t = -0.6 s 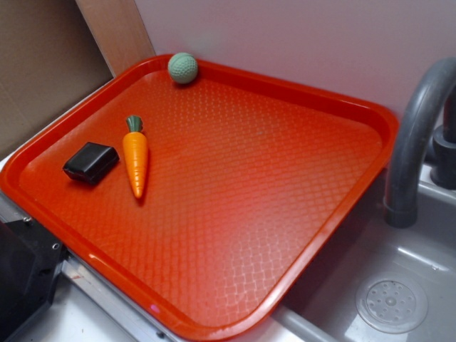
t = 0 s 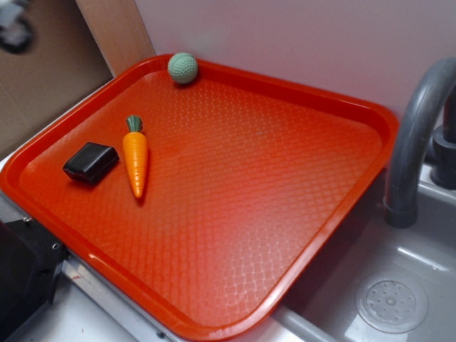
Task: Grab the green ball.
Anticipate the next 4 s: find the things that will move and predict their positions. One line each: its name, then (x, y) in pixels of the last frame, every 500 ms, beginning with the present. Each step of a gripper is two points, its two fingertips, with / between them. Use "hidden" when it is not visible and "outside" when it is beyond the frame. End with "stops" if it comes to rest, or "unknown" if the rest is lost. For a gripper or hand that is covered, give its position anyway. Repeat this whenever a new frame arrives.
green dimpled ball: (182, 68) (182, 68) (182, 68) (182, 68) hidden (183, 69) (176, 72) (147, 65) (108, 32)
black robot gripper: outside outside (132, 68)/(170, 73) (134, 69)/(172, 74) (147, 73)/(183, 79) (165, 74)/(199, 78) (161, 77)/(187, 82) (131, 69)/(157, 74) (90, 33)/(118, 38)

